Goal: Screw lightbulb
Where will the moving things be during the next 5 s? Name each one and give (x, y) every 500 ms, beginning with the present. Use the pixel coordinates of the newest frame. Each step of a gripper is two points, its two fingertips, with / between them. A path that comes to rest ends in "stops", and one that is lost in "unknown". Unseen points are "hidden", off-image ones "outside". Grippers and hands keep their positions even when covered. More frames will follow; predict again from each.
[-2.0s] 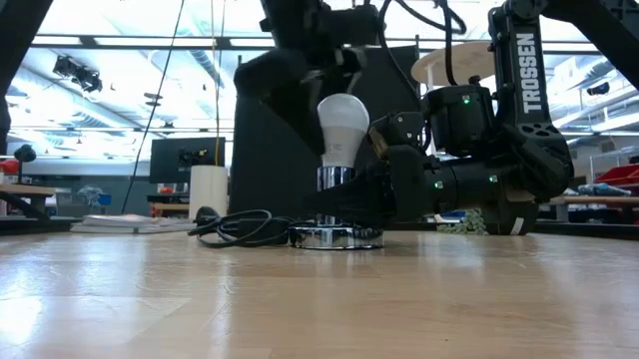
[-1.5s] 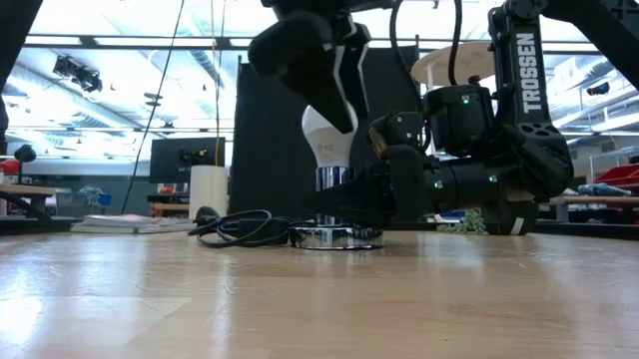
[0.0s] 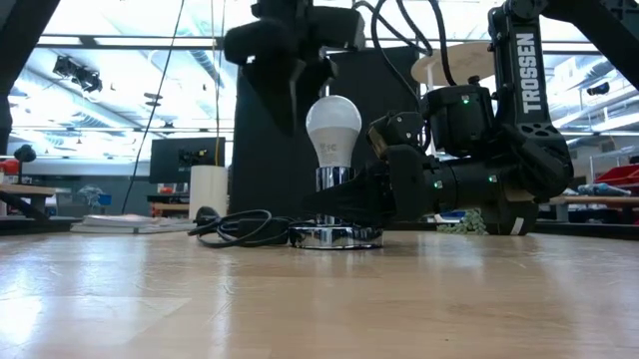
robot's left gripper: (314, 137)/(295, 140) (342, 137)/(299, 144) (362, 136)/(312, 151) (358, 137)/(313, 150) (354, 138)/(317, 148) (352, 140)/(323, 144) (347, 141)/(330, 138) (342, 166)/(343, 161) (336, 168)/(357, 159) (330, 169)/(368, 156) (330, 157)/(343, 148)

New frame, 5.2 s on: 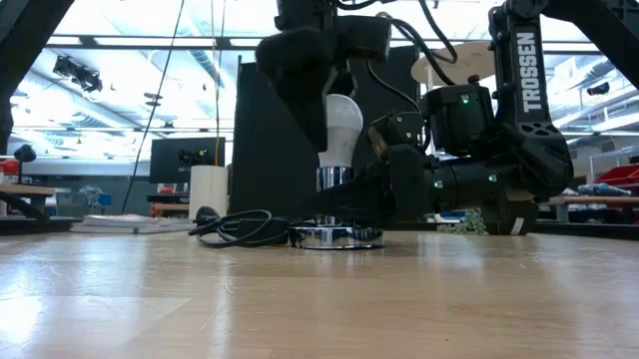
robot's left gripper: (340, 153)/(328, 154) (354, 149)/(307, 160) (366, 149)/(318, 160) (359, 153)/(327, 161) (343, 159)/(347, 155) (341, 162)/(372, 148) (348, 159)/(358, 153) (365, 152)/(331, 163) (354, 154)/(329, 162) (336, 158)/(347, 156) (325, 161)/(353, 152)

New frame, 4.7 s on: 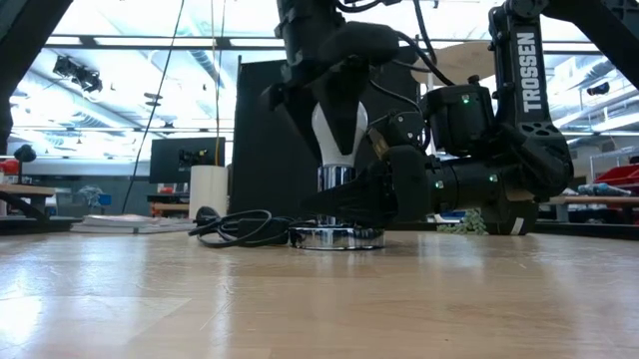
white light bulb: (339, 129) (340, 129) (340, 129) (340, 129) (340, 129) (339, 128) (337, 128) (334, 128) (328, 126) (307, 113) (286, 99)
robot's left gripper: (328, 161)/(352, 154) (319, 162)/(343, 153) (319, 158)/(302, 163) (333, 149)/(299, 163) (355, 124)/(320, 131) (348, 155)/(314, 160) (357, 153)/(333, 158) (350, 155)/(337, 158) (330, 160)/(354, 153) (329, 157)/(353, 147) (300, 131)/(315, 124)

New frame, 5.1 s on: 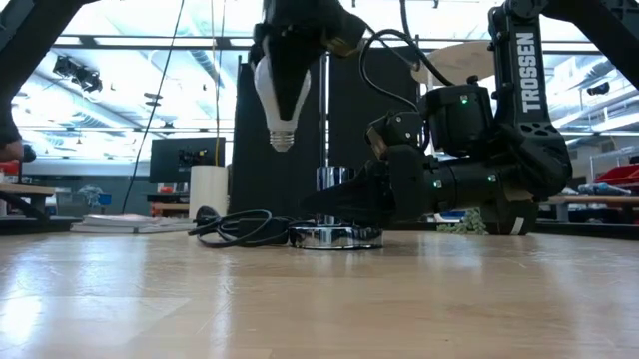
white light bulb: (282, 97) (226, 98) (163, 120) (149, 146) (148, 171) (152, 192) (162, 207) (166, 210) (169, 213) (167, 214) (182, 214)
robot's left gripper: (282, 128)/(294, 125) (247, 127)/(241, 131) (166, 143)/(166, 149) (159, 202)/(166, 206) (170, 195)/(185, 200) (178, 197)/(197, 200) (183, 222)/(205, 230) (183, 238)/(210, 245) (178, 232)/(205, 244) (162, 223)/(184, 228) (127, 254)/(146, 253)

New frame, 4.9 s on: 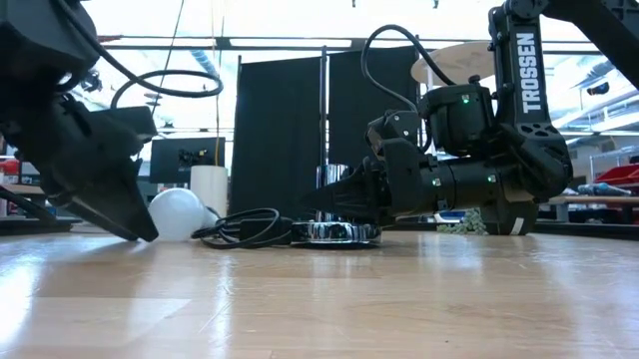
white light bulb: (182, 214) (181, 214) (181, 214) (181, 214) (190, 215) (200, 215) stops
chrome lamp base: (334, 209) (334, 209) (342, 205) (342, 208) (369, 213) stops
black coiled power cord: (245, 229) (245, 229) (245, 229) (247, 229) (272, 230) stops
robot's left gripper: (134, 251)/(152, 252) (133, 175)/(141, 175) (216, 20)/outside outside outside outside outside (134, 20)/outside (134, 58)/outside (147, 70)/(81, 8) (147, 72)/(81, 11)
robot's right gripper: (306, 212)/(307, 217) (306, 212)/(307, 216) (313, 204)/(312, 211) (314, 204)/(314, 217) (338, 193)/(333, 212) (341, 187)/(335, 207) (339, 179)/(334, 201) (341, 169)/(332, 194) (381, 118)/(366, 148) (449, 116)/(433, 140) (450, 119)/(433, 143)

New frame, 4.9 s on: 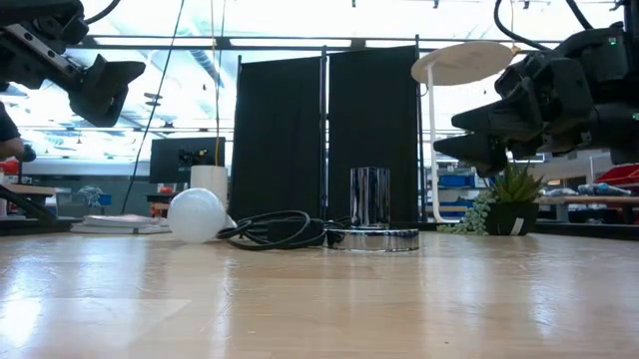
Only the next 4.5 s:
robot's left gripper: (147, 72)/(81, 10) (147, 73)/(81, 12) (147, 73)/(81, 12) (147, 73)/(81, 12) (147, 73)/(81, 12) (147, 73)/(81, 12) (147, 73)/(81, 12) (143, 47)/outside (136, 59)/outside (103, 78)/outside
robot's right gripper: (450, 122)/(434, 145) (454, 101)/(438, 127) (485, 75)/(461, 100) (529, 58)/(493, 84) (539, 69)/(501, 91) (537, 60)/(501, 93) stops

